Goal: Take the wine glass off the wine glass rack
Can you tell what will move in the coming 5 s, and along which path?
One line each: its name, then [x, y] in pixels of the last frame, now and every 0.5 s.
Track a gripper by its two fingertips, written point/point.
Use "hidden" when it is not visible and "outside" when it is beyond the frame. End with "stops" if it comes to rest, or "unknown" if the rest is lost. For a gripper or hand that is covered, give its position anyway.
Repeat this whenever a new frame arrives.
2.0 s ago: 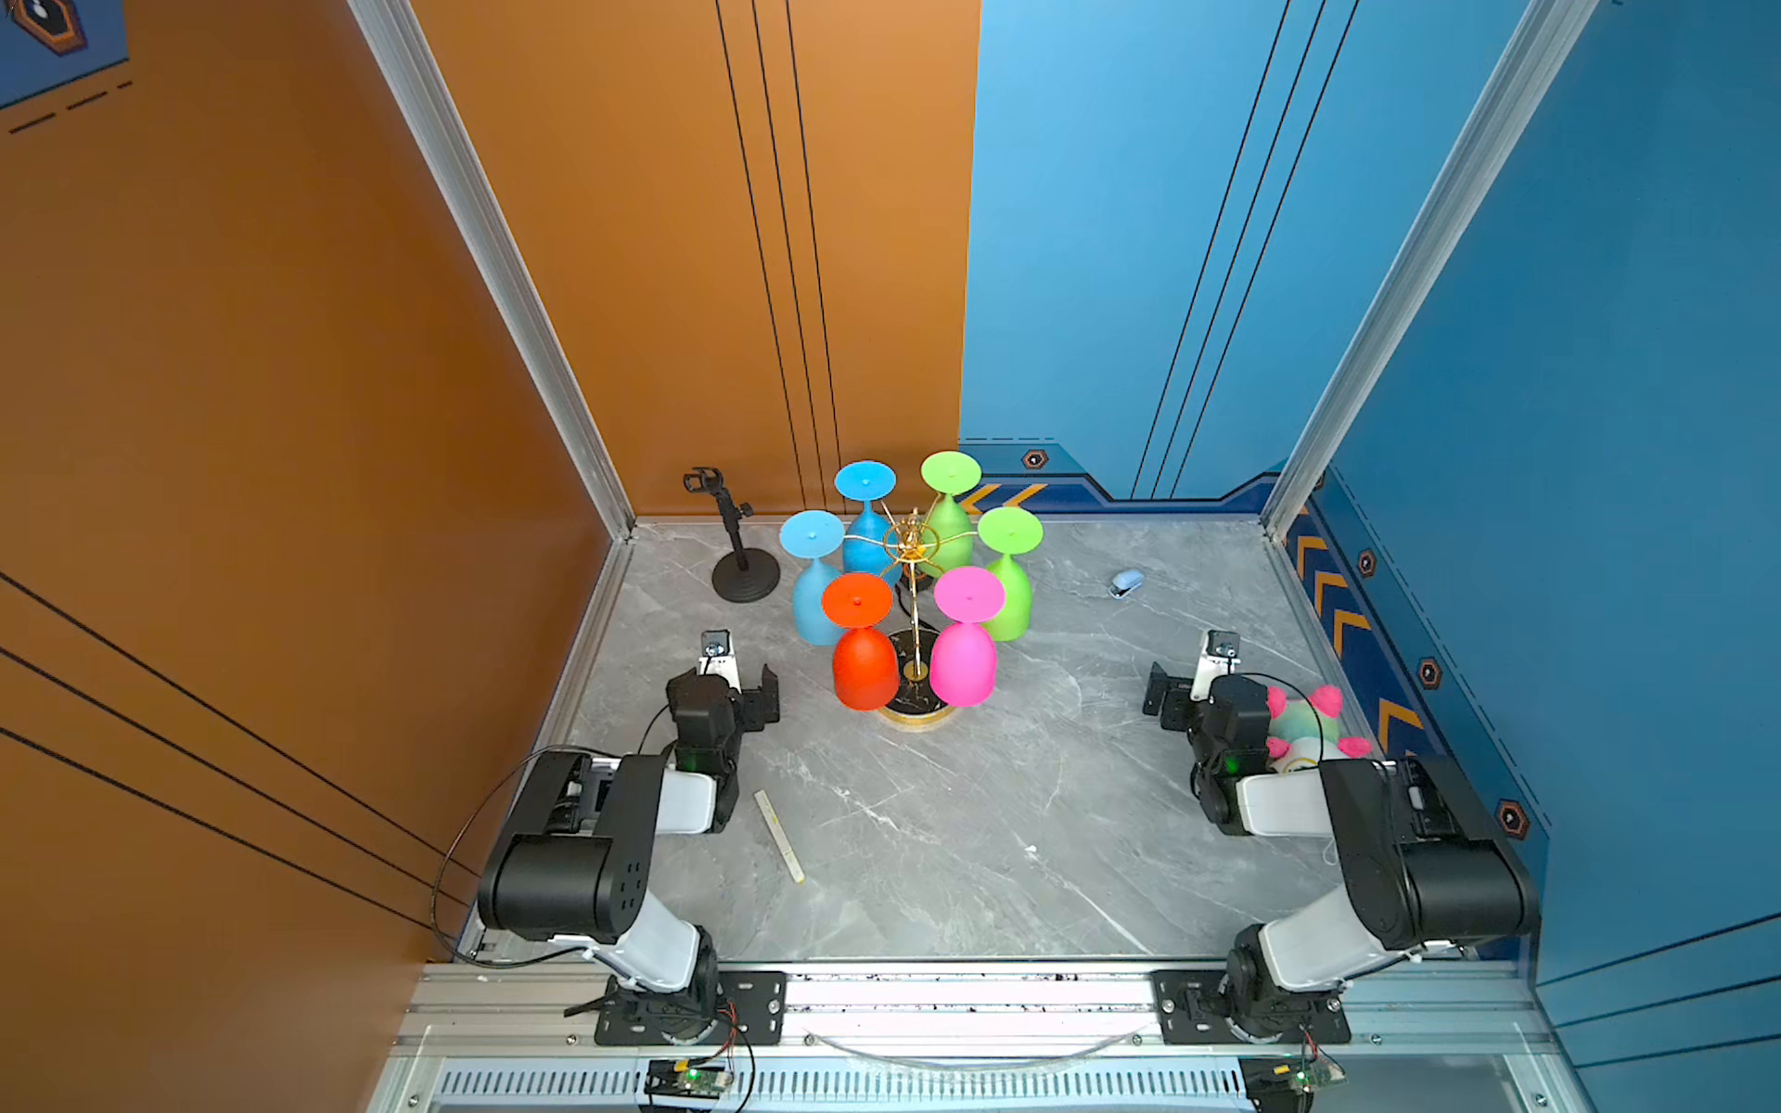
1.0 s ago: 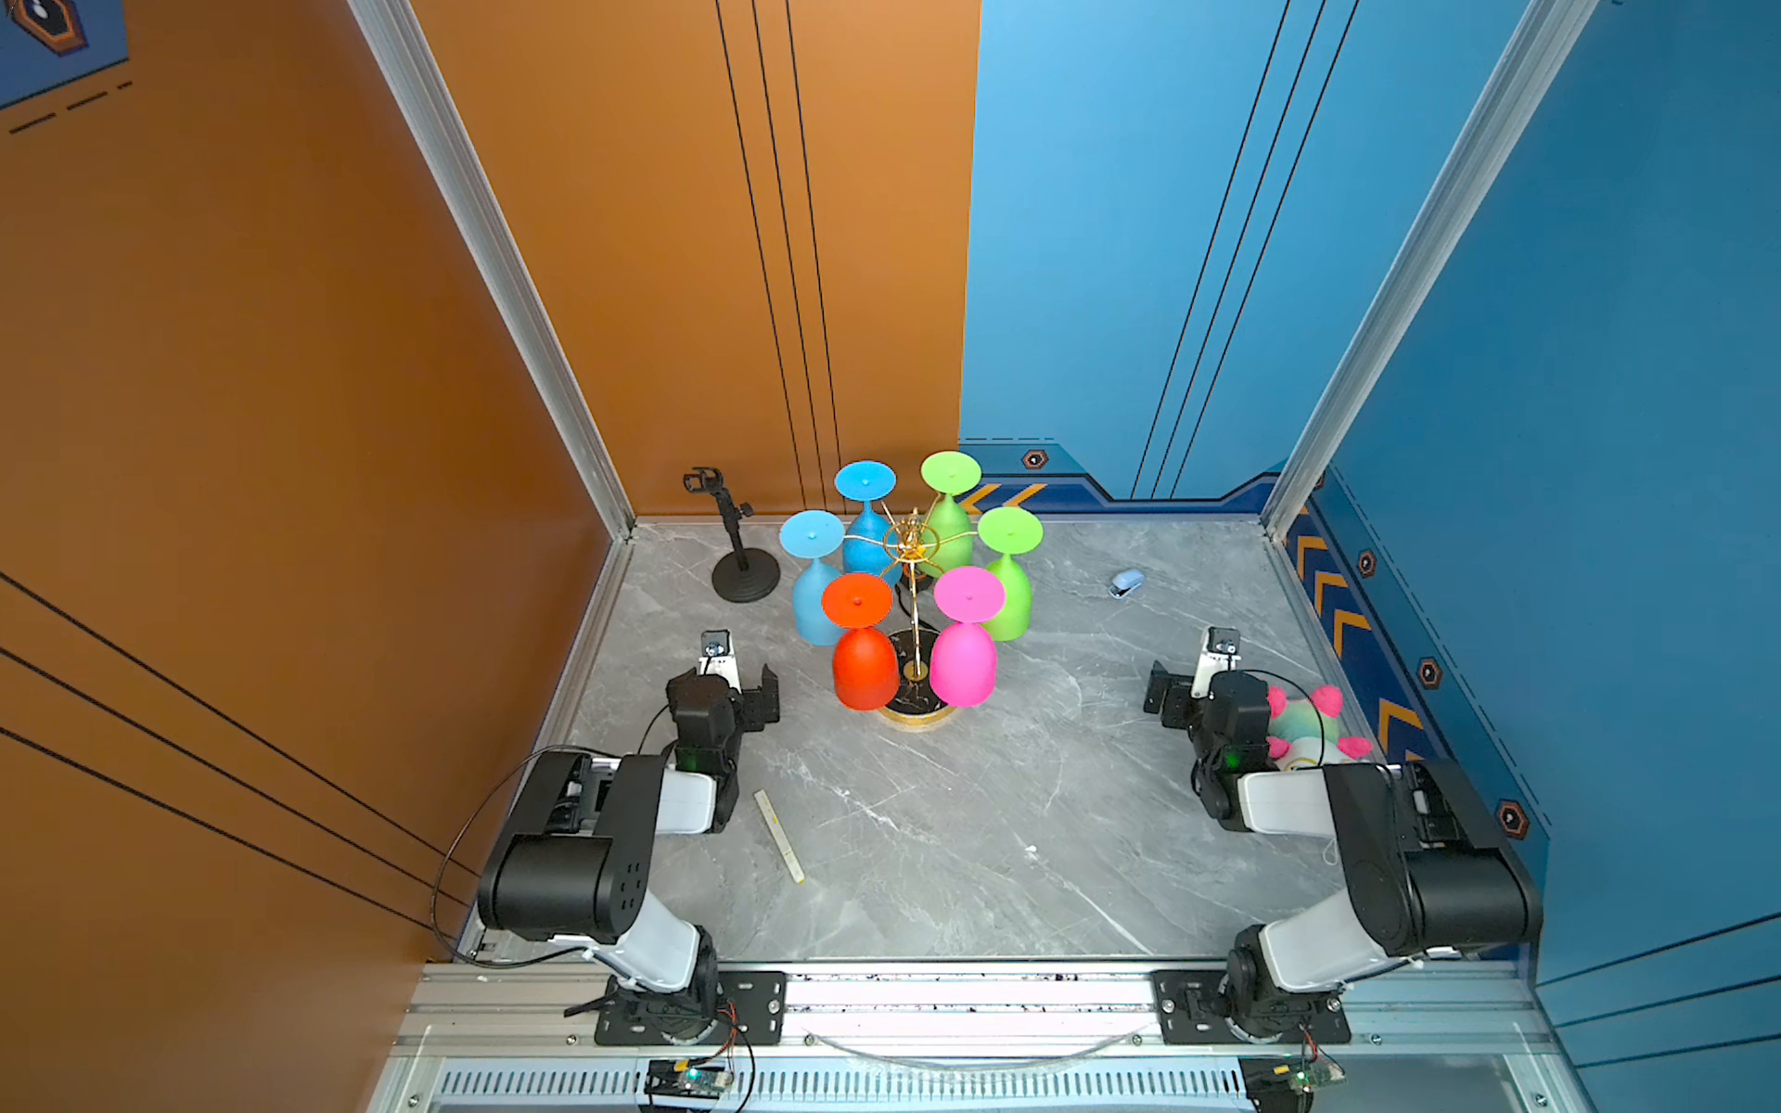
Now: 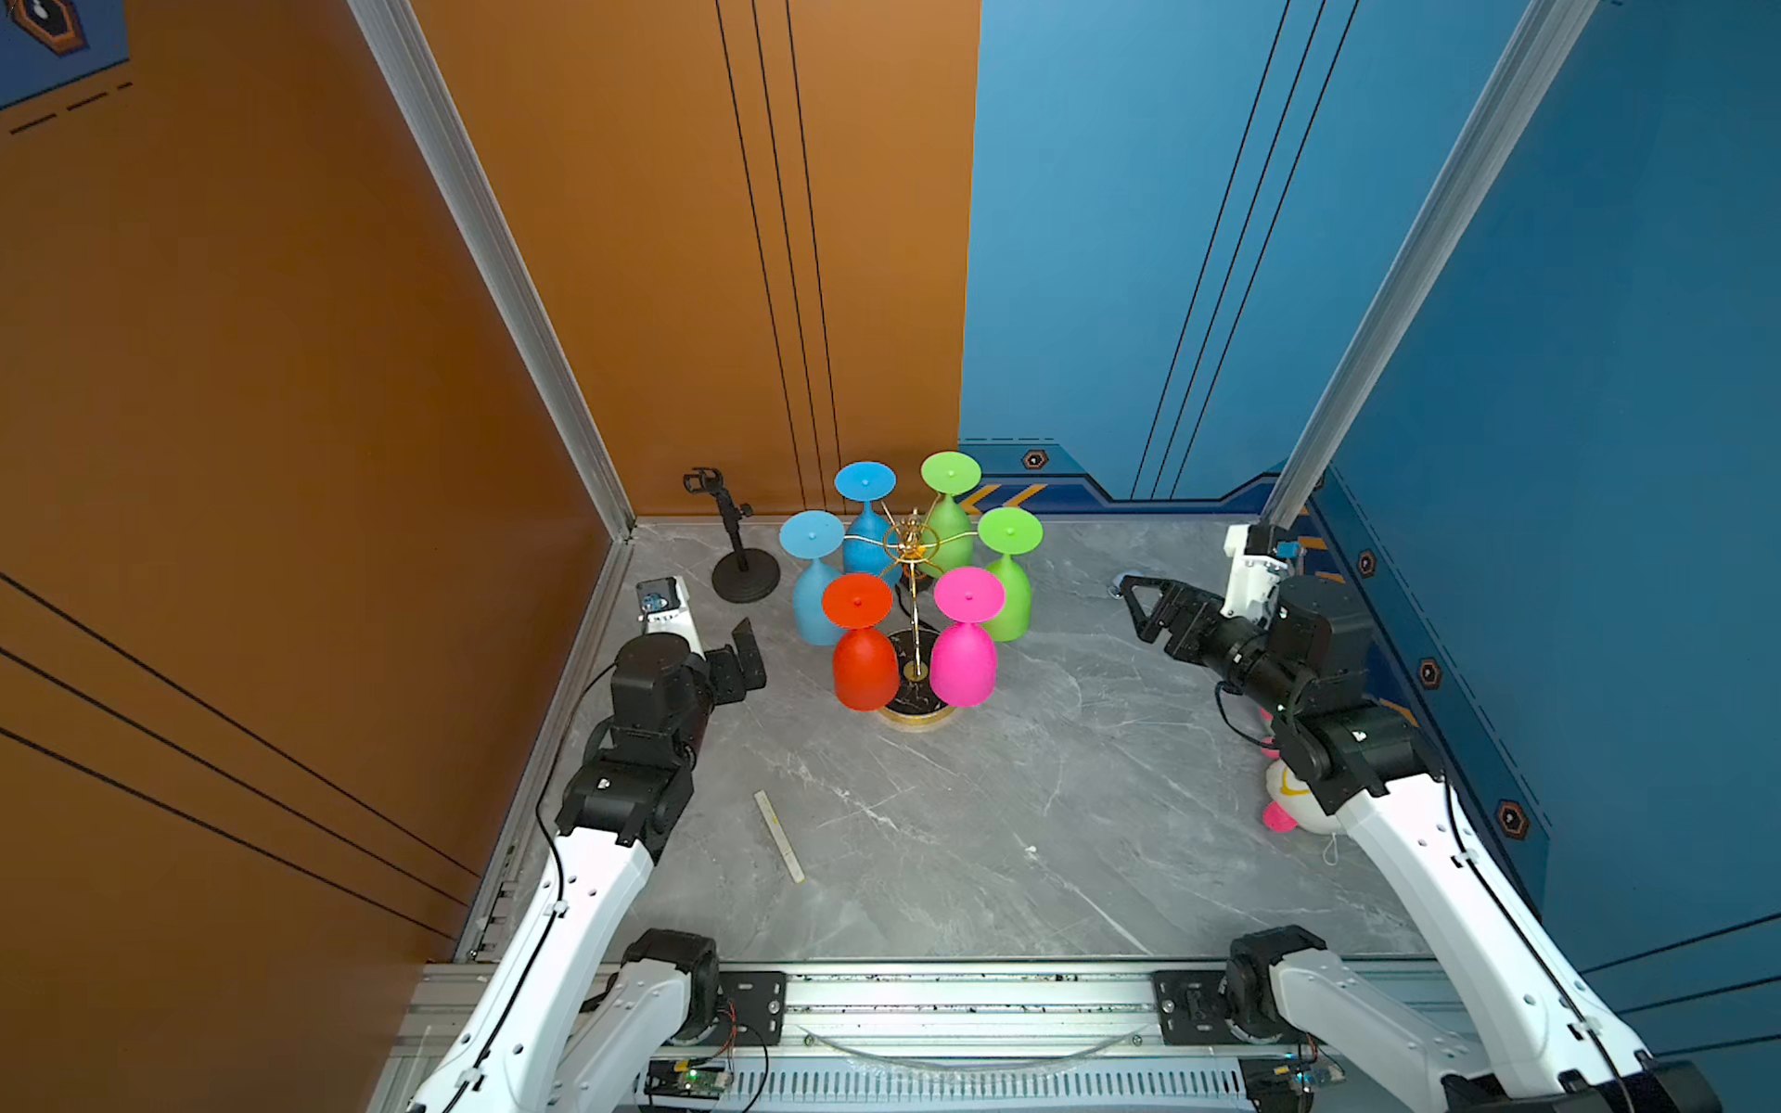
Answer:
robot's left gripper: [667, 637]/[747, 624] [689, 656]/[767, 651] stops
robot's right gripper: [1125, 582]/[1175, 598] [1025, 589]/[1052, 603] [991, 597]/[1008, 608] [988, 590]/[997, 597] [989, 589]/[995, 594] [989, 584]/[991, 586] [988, 583]/[988, 584] [999, 568]/[1000, 570] [998, 562]/[998, 563] [982, 569]/[982, 570] [975, 563]/[975, 564]

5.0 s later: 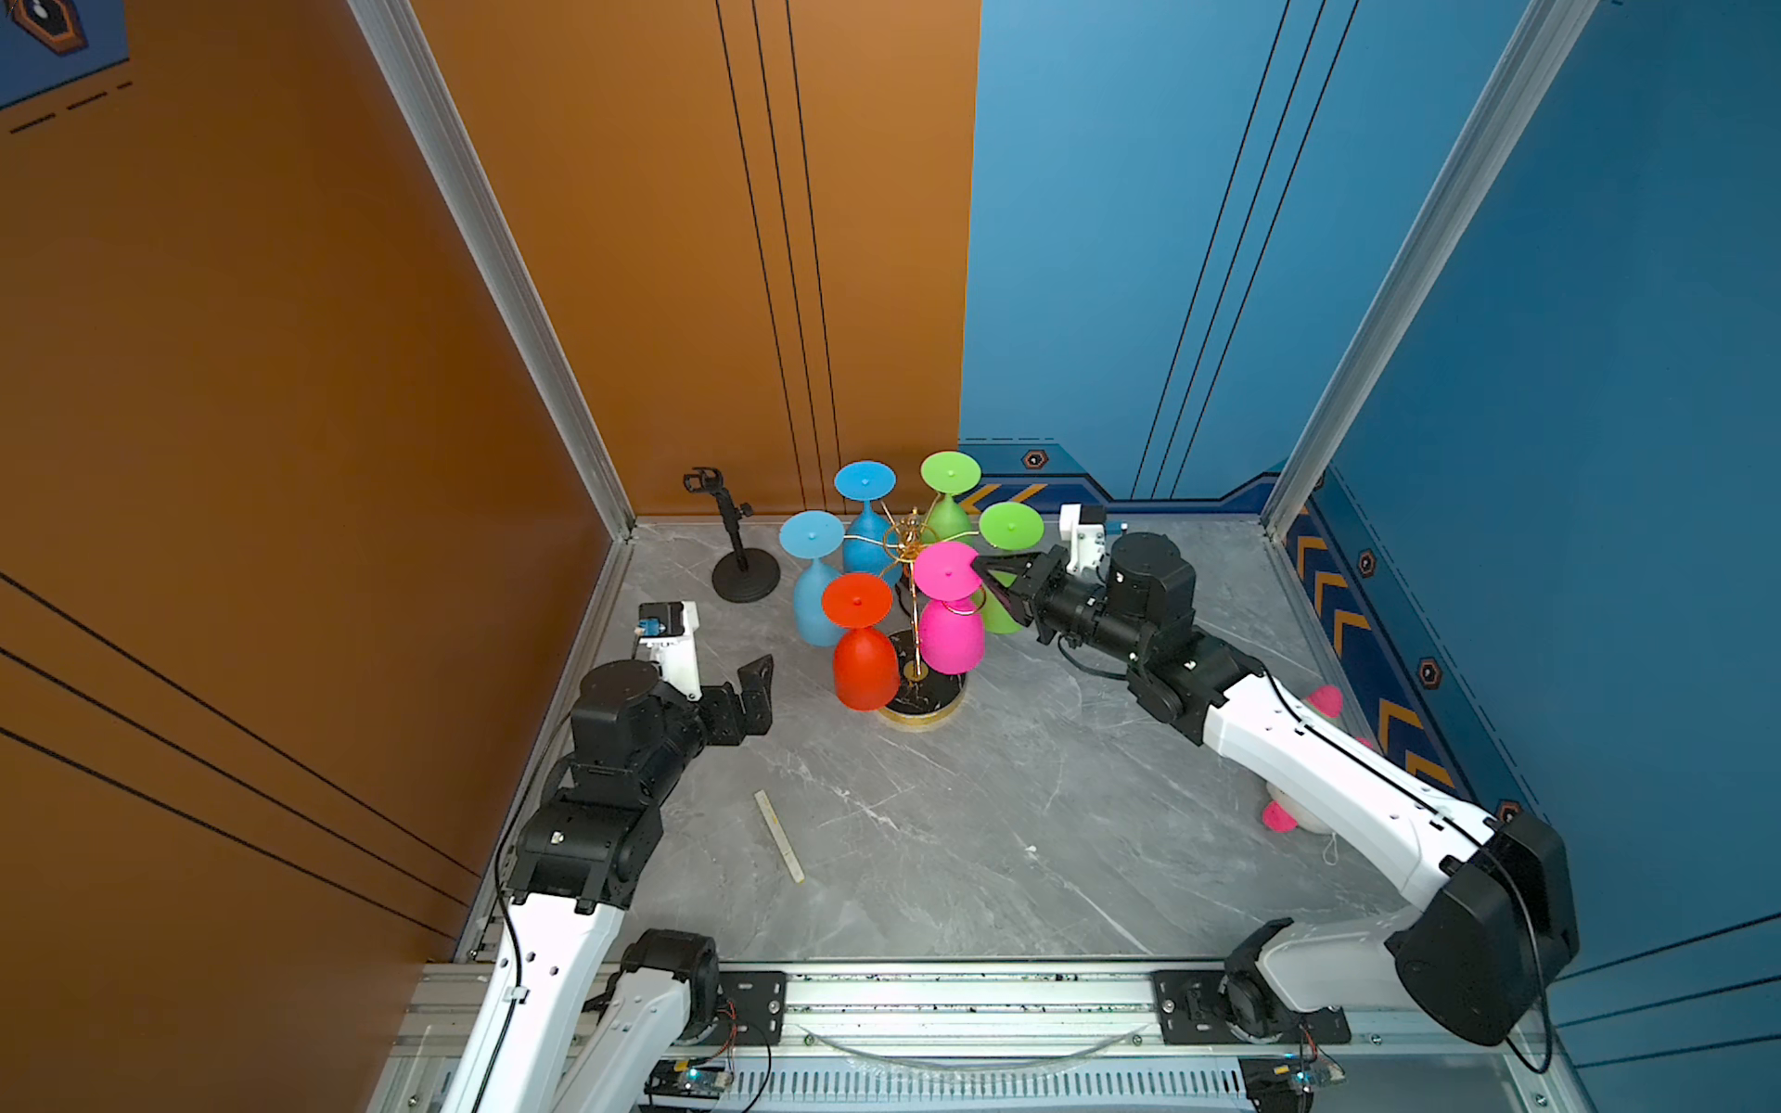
pink wine glass: [949, 609] [952, 607] [949, 615] [962, 645] [978, 695] [981, 731] [968, 737] [972, 723] [968, 720] [972, 723] [993, 748]
robot's left gripper: [690, 662]/[769, 661] [689, 662]/[768, 660] [690, 662]/[768, 660] [704, 673]/[779, 674] [760, 705]/[817, 712] [846, 749]/[883, 764] [920, 734]/[937, 744] [941, 737]/[948, 745] [951, 744]/[954, 746] [958, 744]/[959, 745] [983, 788]/[984, 789]
robot's right gripper: [976, 563]/[976, 565] [968, 563]/[969, 564] [955, 572]/[956, 573] [950, 611]/[951, 611] [981, 671]/[983, 671] [974, 719]/[975, 718] [971, 729]/[972, 728] [987, 711]/[987, 710] [986, 709]/[987, 708] [993, 713]/[999, 706] [1065, 684]/[1097, 675]

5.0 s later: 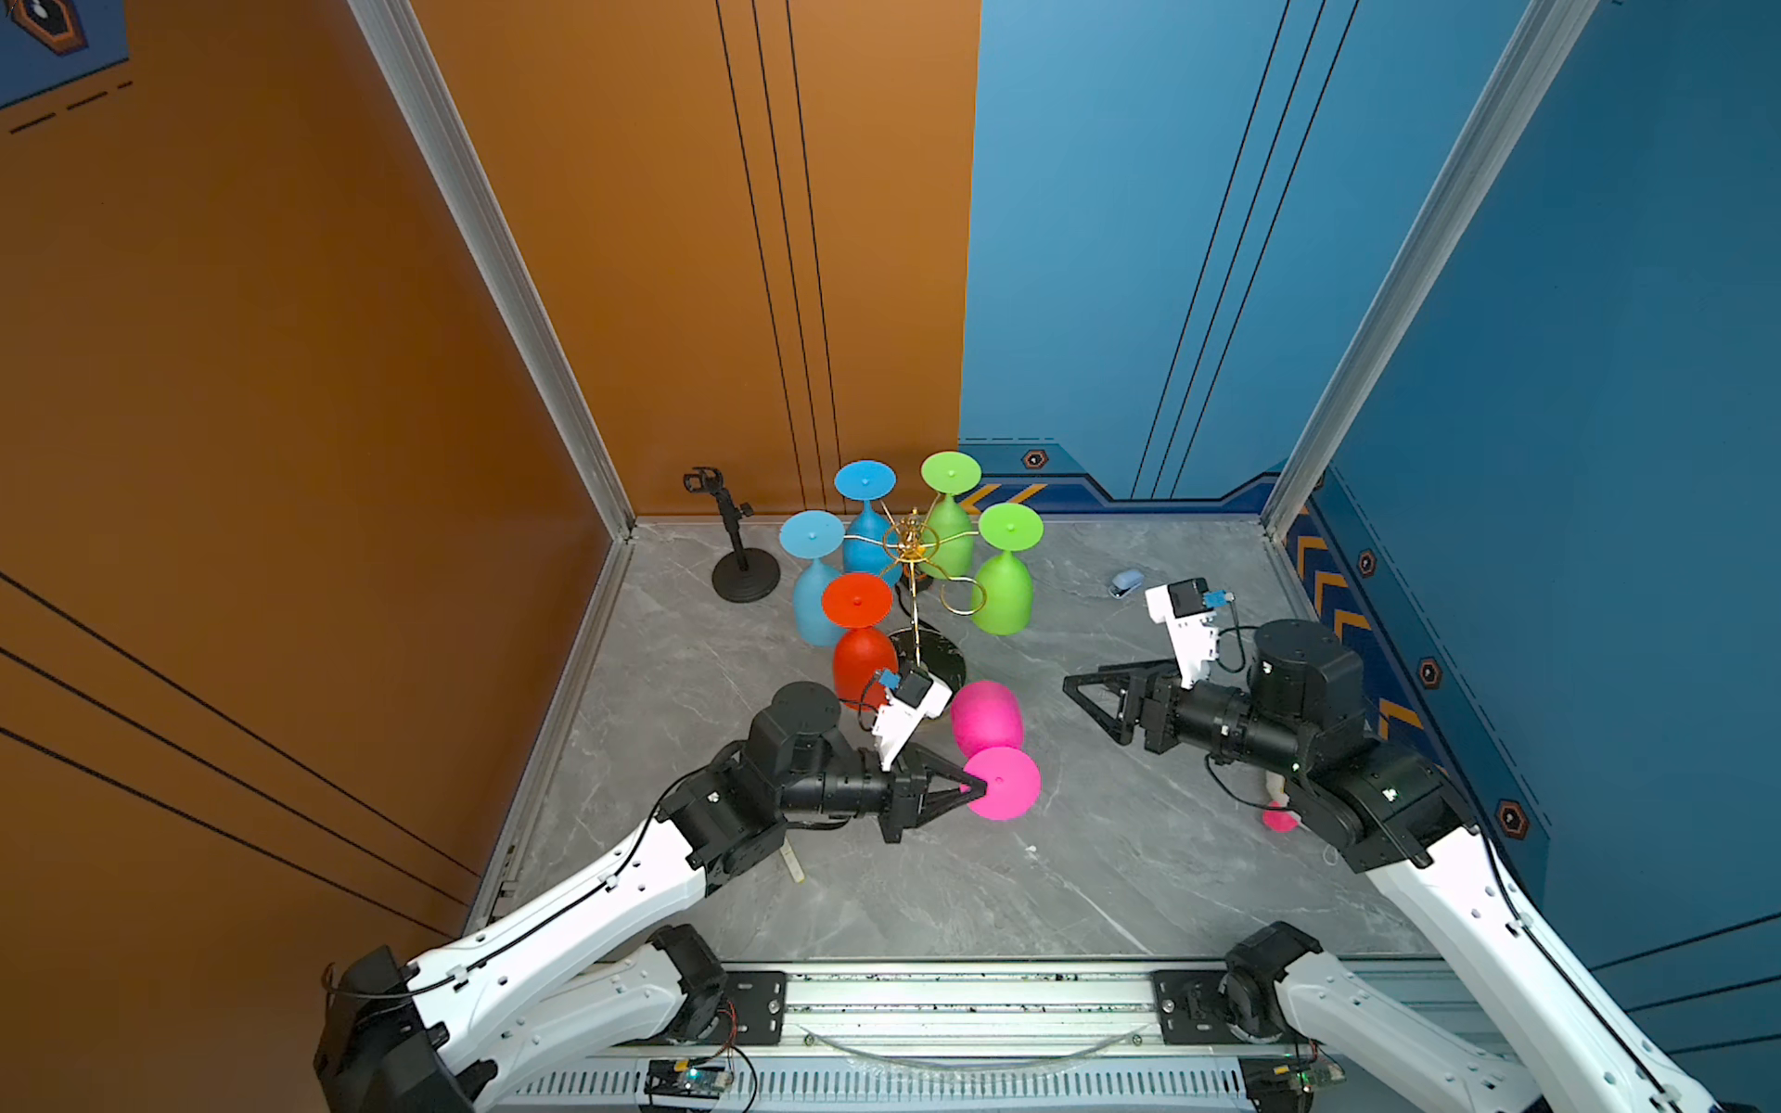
pink wine glass: [993, 748] [985, 776] [996, 765] [1001, 754] [999, 740] [999, 737] [999, 737] [1011, 729] [1031, 715] [1054, 697] [1091, 659]
robot's left gripper: [983, 788]/[984, 789] [977, 853]/[978, 856] [964, 836]/[964, 839] [954, 817]/[953, 820] [950, 801]/[949, 803] [944, 798]/[942, 799] [940, 796]/[939, 797] [941, 798]/[937, 803] [948, 803]/[939, 818] [931, 758]/[947, 823] [816, 707]/[882, 761]
robot's right gripper: [1065, 684]/[1097, 675] [1069, 674]/[1110, 684] [1046, 676]/[1083, 684] [1036, 682]/[1066, 687] [1037, 698]/[1060, 701] [1040, 703]/[1051, 704] [1043, 705]/[1046, 705] [1045, 707]/[1046, 707] [1056, 699]/[1058, 699] [1102, 668]/[1104, 667] [1136, 635]/[1138, 635]

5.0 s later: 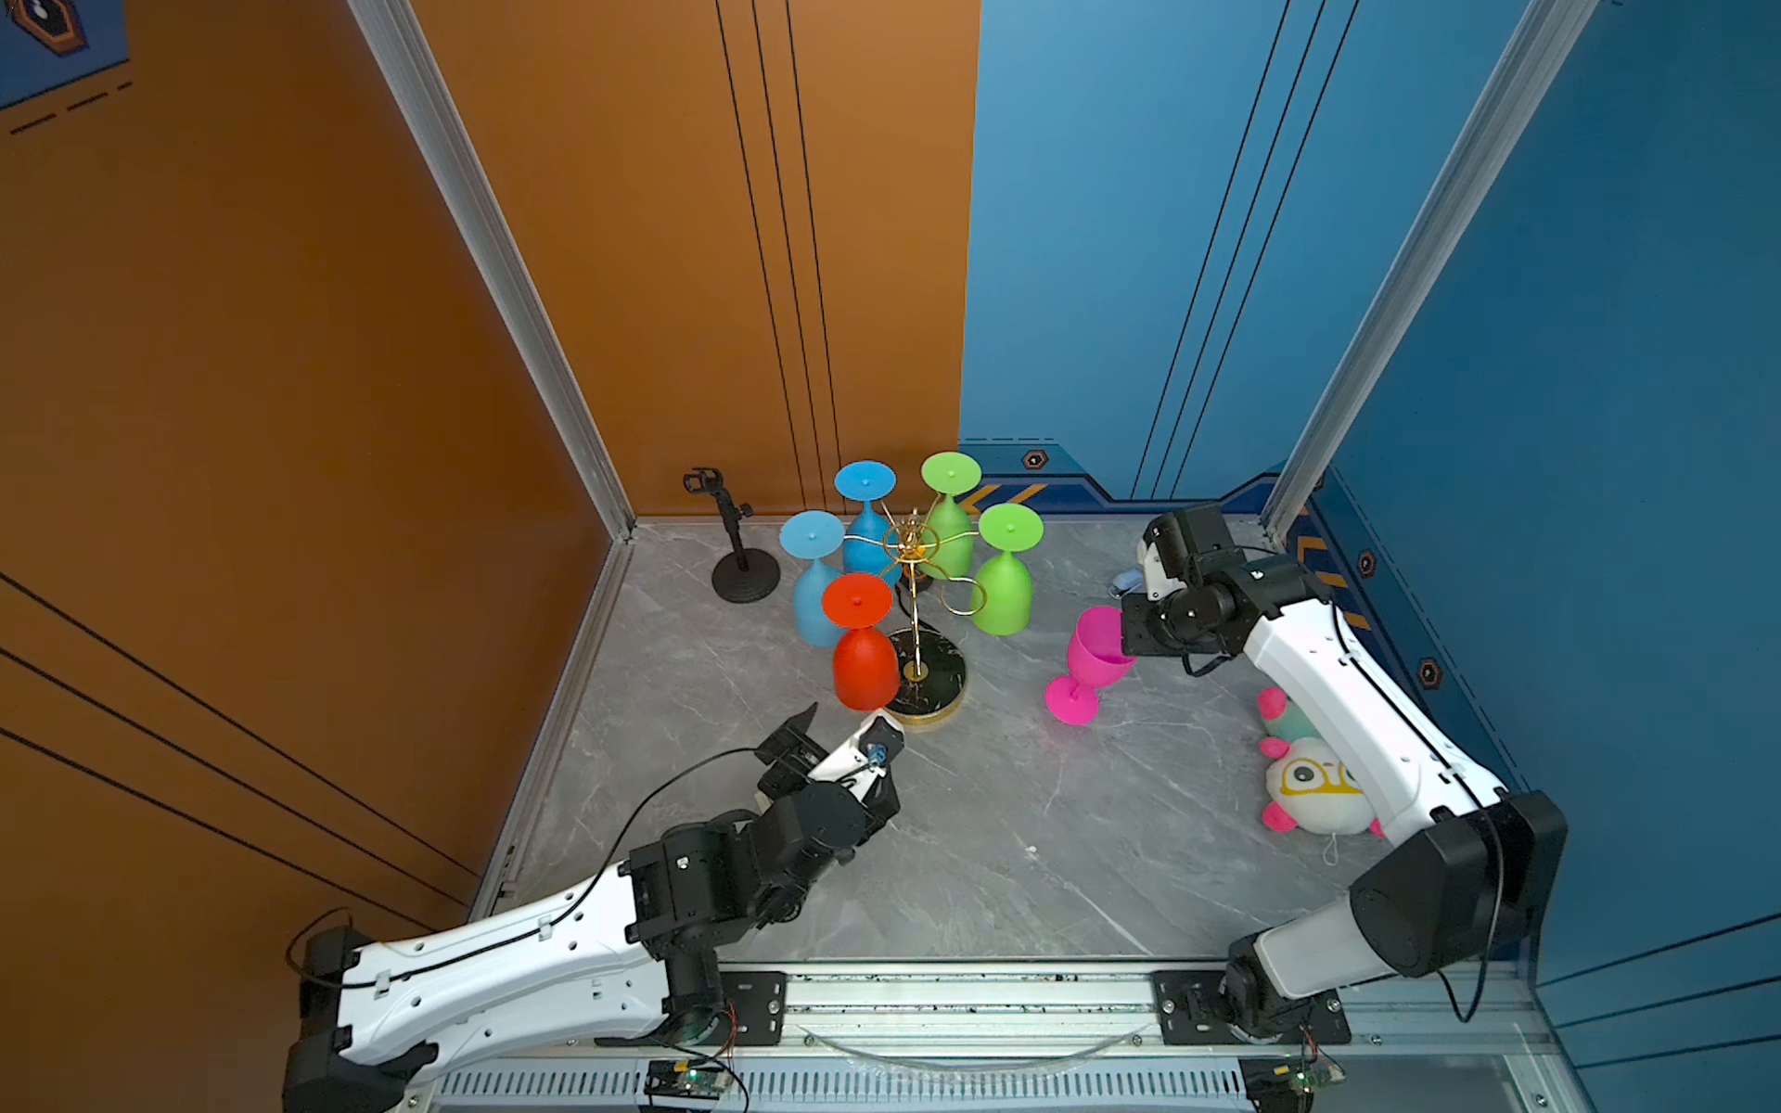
pink wine glass: [1091, 659] [1074, 604] [1055, 587] [1035, 579] stops
robot's left gripper: [816, 707]/[882, 761] [751, 693]/[831, 724] [706, 706]/[790, 715] stops
robot's right gripper: [1136, 635]/[1138, 635] [1114, 579]/[1116, 579] [1089, 562]/[1091, 562] [1063, 557]/[1065, 557] [1053, 554]/[1064, 554] [1042, 544]/[1070, 544] [1064, 511]/[1117, 514] [1079, 510]/[1114, 525] [1052, 512]/[1074, 528] [1033, 517]/[1050, 531] [1025, 517]/[1037, 528]

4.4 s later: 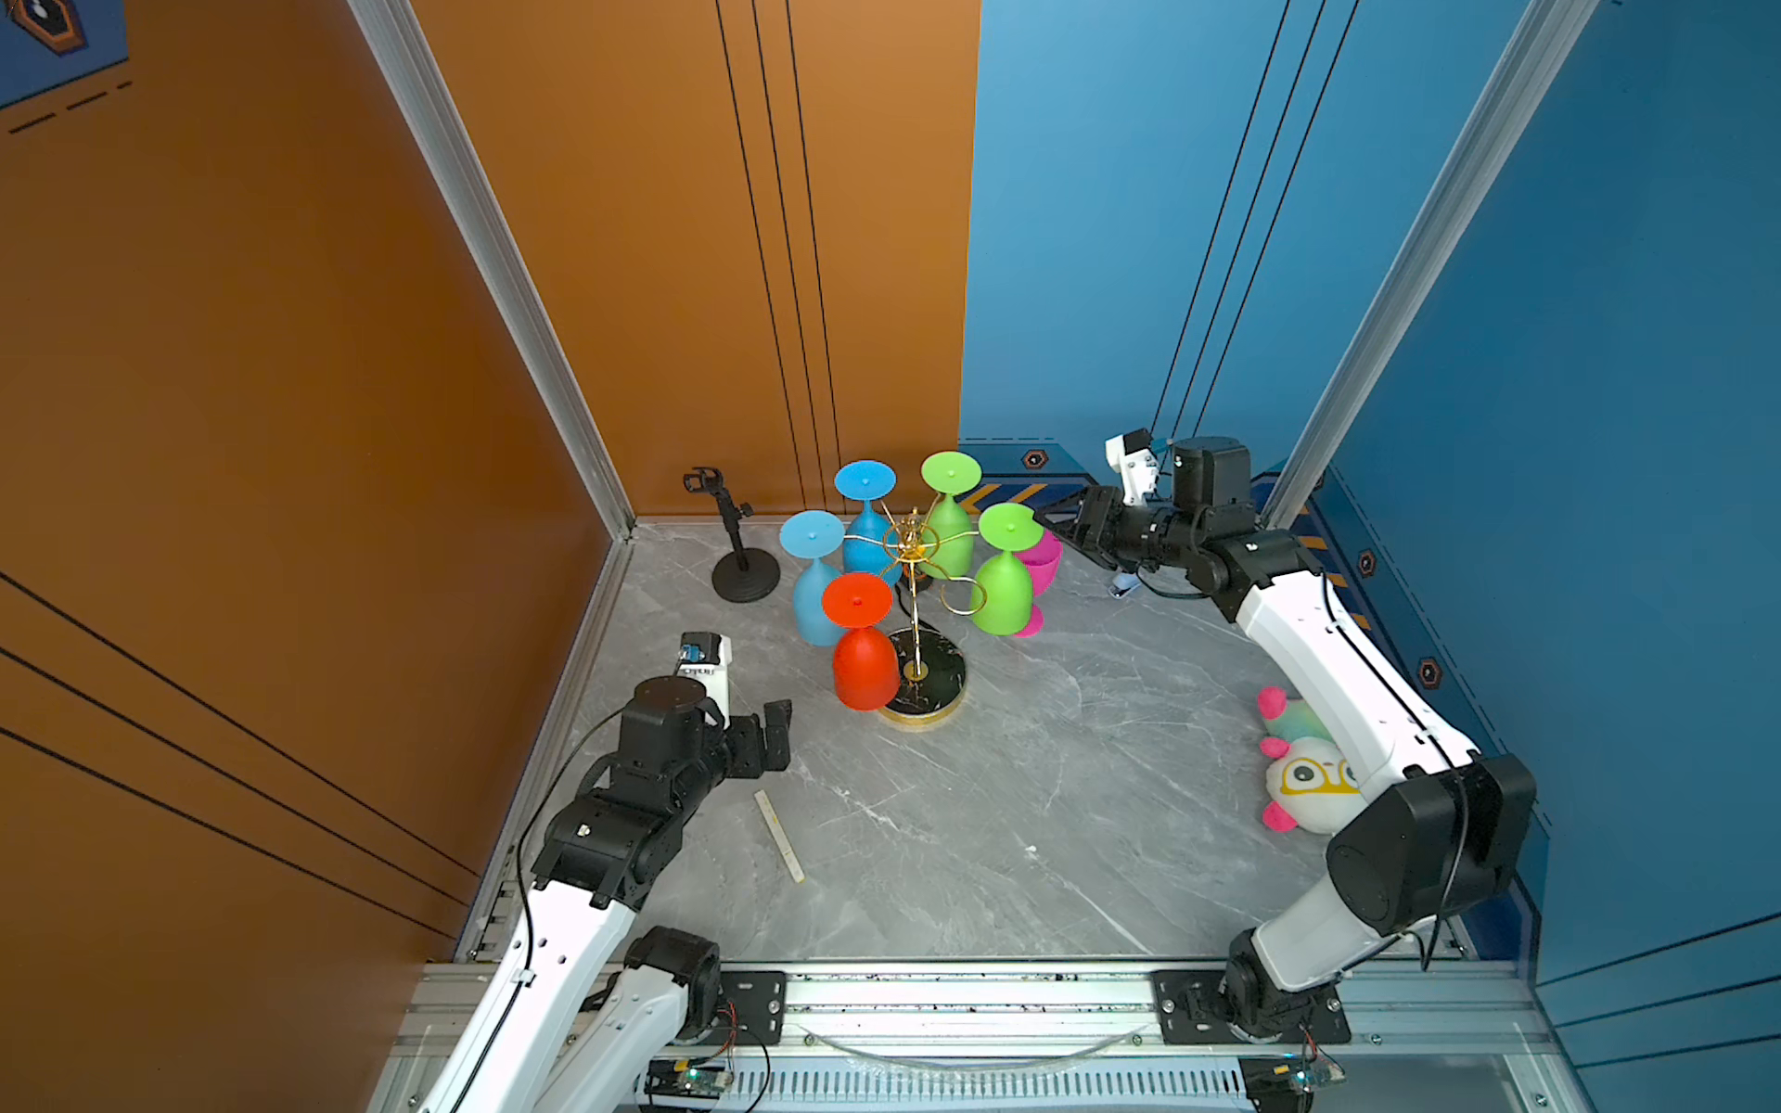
green wine glass: [1005, 573] [1005, 573] [1005, 573] [1003, 570] [1011, 559] [1011, 559] [1002, 556] [993, 556] [982, 562] [988, 576] [1030, 604]
robot's left gripper: [710, 705]/[788, 706] [707, 705]/[785, 705] [708, 702]/[785, 702] [707, 701]/[785, 700] [707, 701]/[784, 700] [705, 701]/[783, 700] [706, 702]/[783, 701] [706, 702]/[783, 701] [705, 702]/[782, 700] [713, 701]/[789, 702] [750, 703]/[822, 715]
robot's right gripper: [1036, 514]/[1054, 528] [1025, 519]/[1038, 530] [1024, 519]/[1031, 526] [1024, 521]/[1028, 525] [1023, 515]/[1025, 517] [1021, 515]/[1022, 516] [1013, 511]/[1014, 512] [1005, 512]/[1005, 513] [995, 517]/[996, 518] [1000, 533]/[1000, 534] [1036, 562]/[1037, 563]

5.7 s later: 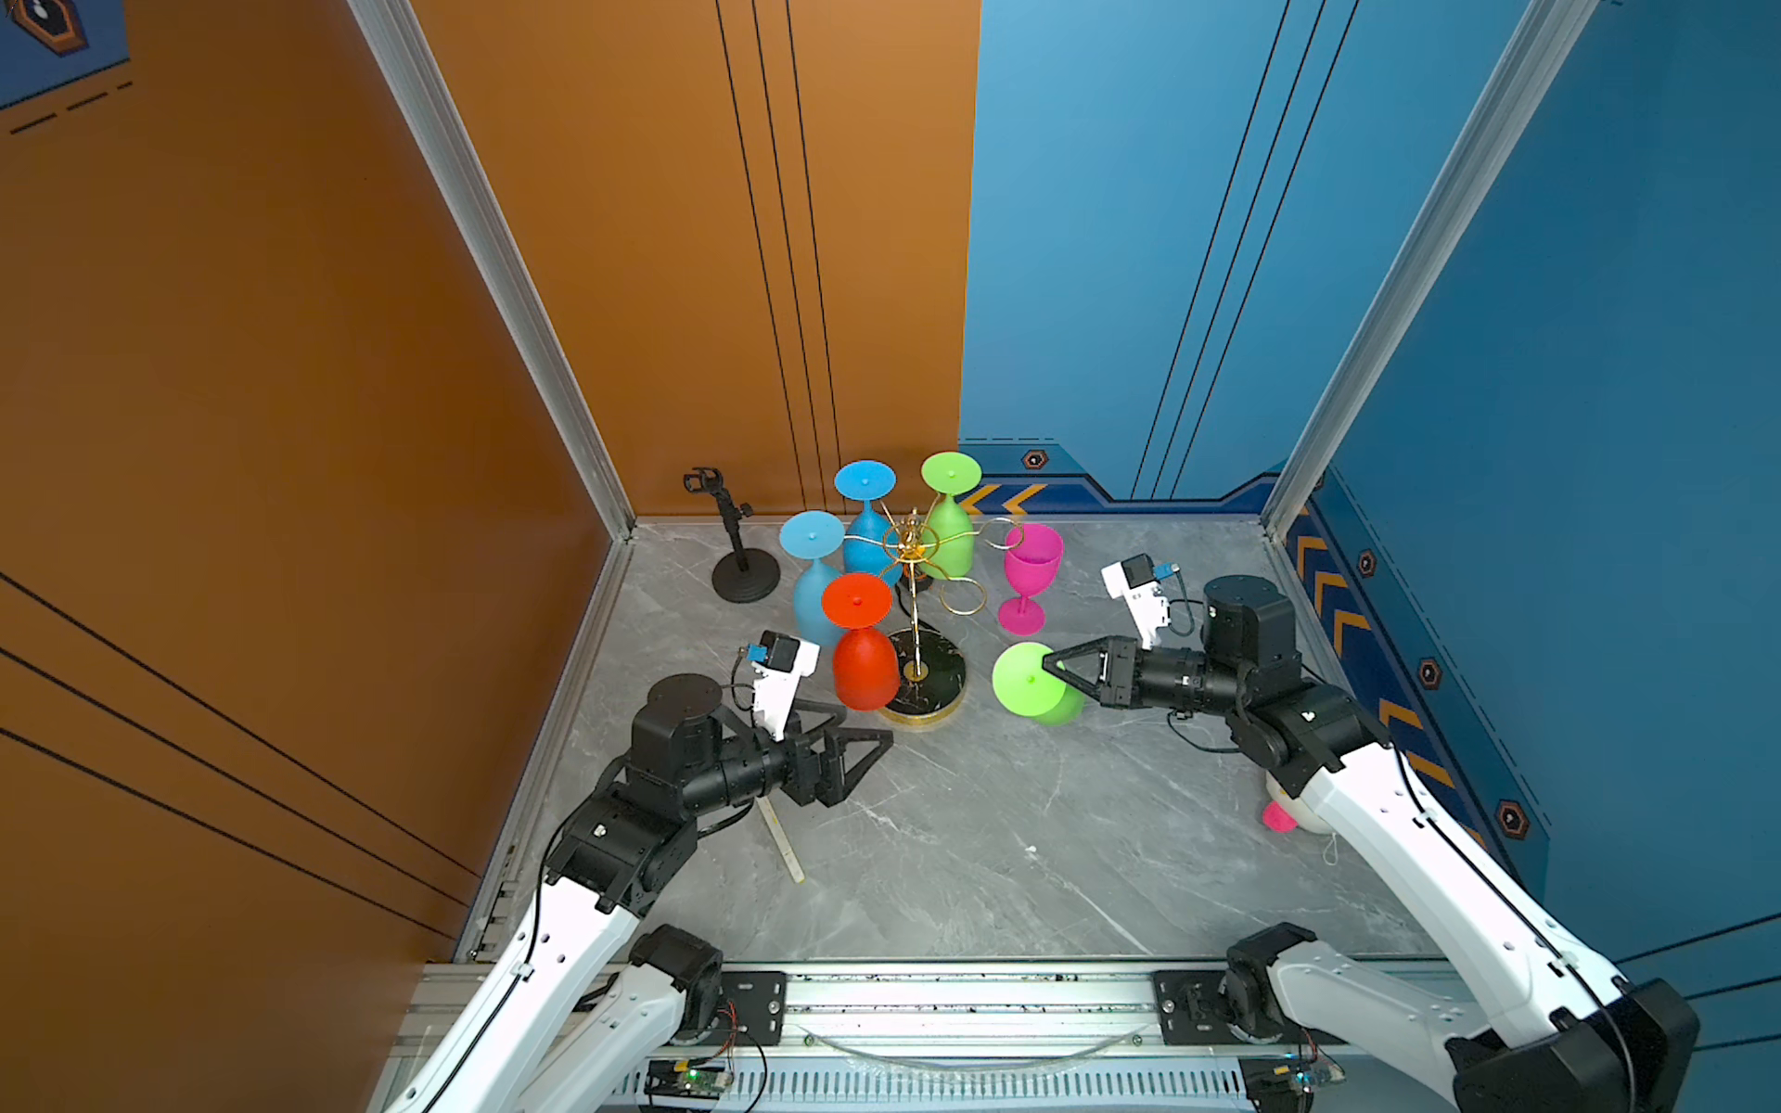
green wine glass: [1038, 684] [996, 732] [979, 732] [970, 732] [966, 727] [970, 732] [975, 744] [968, 754] [968, 750] [977, 748] [985, 732]
robot's left gripper: [848, 713]/[892, 738] [907, 719]/[933, 745] [940, 751]/[954, 769] [954, 754]/[962, 764] [958, 756]/[959, 757] [963, 761]/[963, 763] [968, 787]/[970, 789] [961, 817]/[962, 820] [950, 818]/[951, 822] [935, 818]/[935, 821] [936, 793]/[935, 795]
robot's right gripper: [1045, 662]/[1046, 663] [1007, 714]/[1008, 714] [990, 720]/[991, 719] [984, 720]/[985, 720] [982, 720]/[983, 719] [995, 727]/[1006, 712] [1065, 674]/[1090, 672] [1083, 672]/[1119, 686] [1089, 663]/[1132, 675] [1056, 675]/[1099, 680] [1029, 686]/[1062, 687]

